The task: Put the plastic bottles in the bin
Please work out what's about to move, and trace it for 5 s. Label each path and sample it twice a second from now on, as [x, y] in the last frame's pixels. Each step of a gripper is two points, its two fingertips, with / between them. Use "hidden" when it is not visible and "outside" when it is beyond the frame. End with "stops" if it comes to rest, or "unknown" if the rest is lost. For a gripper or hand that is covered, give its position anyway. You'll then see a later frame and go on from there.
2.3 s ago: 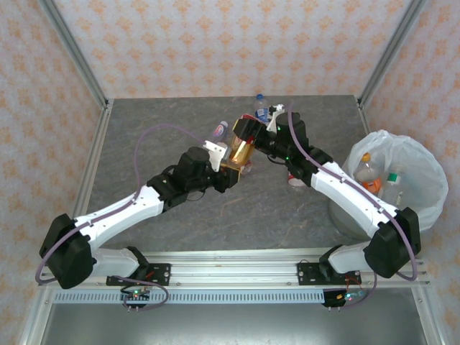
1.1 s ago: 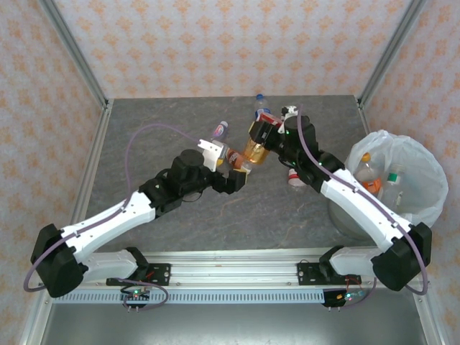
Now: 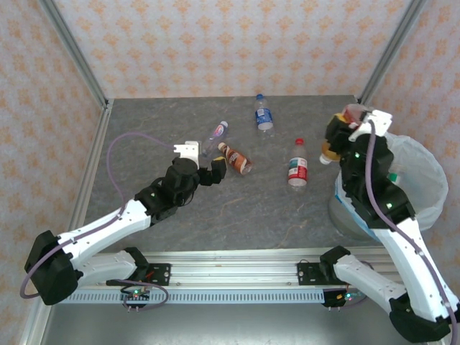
amber bottle with red label: [342, 133] [387, 140] hidden [369, 185] [369, 185] hidden hidden hidden hidden hidden hidden
robot's left gripper: [194, 157]/[221, 158] [194, 158]/[220, 158] [190, 157]/[216, 156] [184, 158]/[210, 155] [179, 162]/[204, 155] [172, 168]/[197, 159] [176, 163]/[200, 159] [185, 155]/[208, 156] [197, 152]/[217, 155] [203, 151]/[218, 154] [205, 151]/[215, 153]
robot's right gripper: [340, 117]/[360, 123] [393, 125]/[413, 137] [403, 138]/[421, 151] [377, 141]/[401, 161] [378, 142]/[404, 164] [349, 129]/[376, 145] [323, 129]/[352, 139] [300, 129]/[330, 134] [297, 133]/[327, 135] [300, 134]/[331, 136] [302, 133]/[333, 136]

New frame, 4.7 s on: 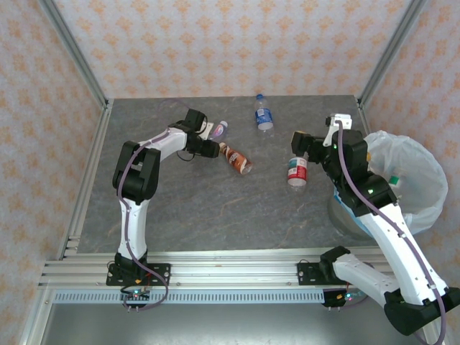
clear bottle with purple label: [215, 138] [211, 136] [206, 134] [218, 135] [229, 139] [239, 144] [247, 147] [247, 148] [249, 147] [257, 147] [266, 151]
robot's left gripper: [204, 151]/[216, 153] [204, 152]/[213, 154] [198, 153]/[207, 154] [206, 153]/[216, 155] [222, 158]/[231, 161] [235, 164]/[242, 168] [238, 167]/[245, 172] [240, 168]/[246, 173] [240, 167]/[247, 172] [234, 161]/[251, 172] [219, 152]/[240, 162]
robot's right gripper: [300, 133]/[331, 136] [303, 135]/[333, 137] [292, 138]/[321, 139] [280, 138]/[307, 140] [268, 134]/[291, 140] [255, 126]/[272, 135] [256, 121]/[266, 128] [254, 125]/[259, 128] [256, 123]/[261, 126] [268, 120]/[273, 122] [280, 122]/[286, 124]

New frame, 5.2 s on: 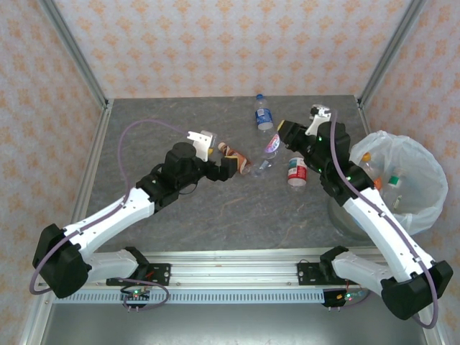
clear bottle with purple label: [269, 152] [298, 147] [341, 149] hidden hidden hidden hidden hidden hidden [382, 187] [382, 187]
robot's left gripper: [213, 149]/[236, 158] [197, 147]/[223, 149] [195, 149]/[221, 149] [194, 149]/[220, 149] [193, 151]/[219, 149] [191, 151]/[216, 148] [187, 151]/[213, 147] [186, 153]/[210, 147] [185, 154]/[210, 148] [183, 156]/[207, 149] [181, 158]/[205, 151]
robot's right gripper: [283, 123]/[290, 125] [305, 115]/[313, 117] [357, 112]/[368, 115] [396, 126]/[409, 130] [411, 138]/[422, 142] [415, 150]/[427, 155] [399, 146]/[432, 163] [373, 133]/[407, 148] [318, 120]/[352, 124] [279, 128]/[310, 126] [264, 146]/[291, 145]

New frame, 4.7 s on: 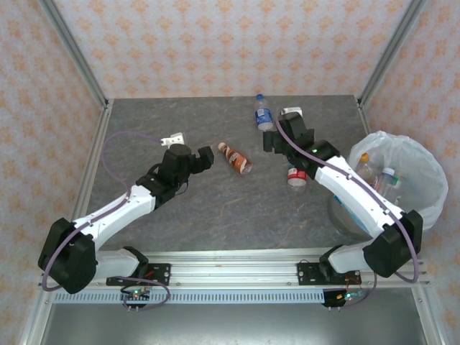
clear bottle with red cap: [298, 165] [298, 165] [298, 165] [299, 173] [293, 172] [292, 169] [292, 161] [299, 147] [325, 139] [351, 131] [372, 138]
robot's left gripper: [183, 157]/[207, 150] [180, 158]/[204, 151] [180, 158]/[204, 150] [179, 159]/[203, 152] [179, 159]/[203, 152] [180, 160]/[203, 152] [180, 160]/[204, 153] [182, 161]/[205, 154] [187, 162]/[210, 155] [195, 157]/[218, 152] [199, 156]/[221, 151]
robot's right gripper: [271, 136]/[300, 134] [268, 150]/[294, 150] [281, 153]/[306, 155] [287, 167]/[312, 170] [284, 174]/[300, 174] [283, 170]/[295, 170] [283, 161]/[294, 162] [285, 146]/[295, 146] [298, 135]/[309, 135] [334, 124]/[347, 126] [381, 127]/[396, 134]

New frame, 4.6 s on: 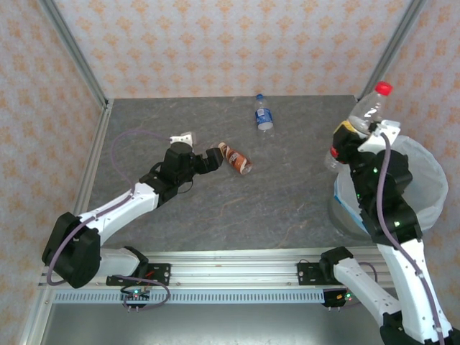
clear bottle with red cap: [356, 129] [375, 140] [394, 150] [396, 165] [397, 183] stops
robot's left gripper: [196, 157]/[218, 152] [199, 155]/[221, 151] [199, 155]/[221, 151] [198, 156]/[220, 151] [198, 156]/[220, 151] [198, 156]/[220, 151] [197, 156]/[220, 151] [188, 155]/[210, 147] [174, 166]/[196, 153] [168, 170]/[190, 156] [163, 169]/[185, 156]
robot's right gripper: [345, 123]/[358, 126] [383, 129]/[398, 136] [393, 144]/[406, 151] [378, 146]/[399, 159] [376, 145]/[405, 165] [378, 145]/[407, 166] [350, 138]/[381, 151] [299, 138]/[326, 140] [259, 146]/[284, 143] [259, 134]/[284, 132] [254, 129]/[276, 125]

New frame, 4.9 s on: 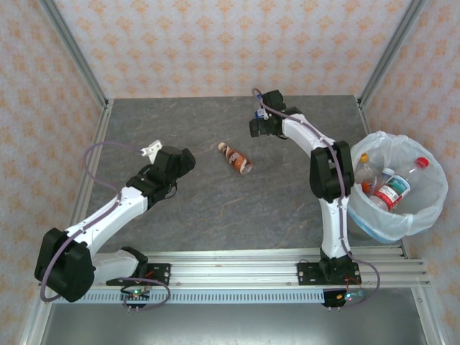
clear bottle with blue cap: [264, 116] [264, 116] [264, 116] [264, 116] [263, 116] [264, 119] [269, 122] [277, 118] [291, 112] [328, 108] [400, 124]
robot's left gripper: [164, 169]/[186, 155] [160, 170]/[182, 156] [160, 172]/[182, 159] [161, 173]/[183, 160] [163, 174]/[185, 161] [165, 175]/[187, 162] [175, 171]/[196, 159] [185, 167]/[205, 156] [201, 159]/[221, 149] [208, 159]/[228, 150] [210, 157]/[229, 148]
robot's right gripper: [256, 130]/[279, 127] [253, 123]/[273, 121] [257, 126]/[272, 125] [259, 124]/[270, 123] [258, 126]/[268, 124] [259, 129]/[270, 127] [263, 136]/[274, 134] [269, 134]/[281, 133] [280, 126]/[292, 124] [313, 121]/[327, 122] [383, 132]/[399, 141]

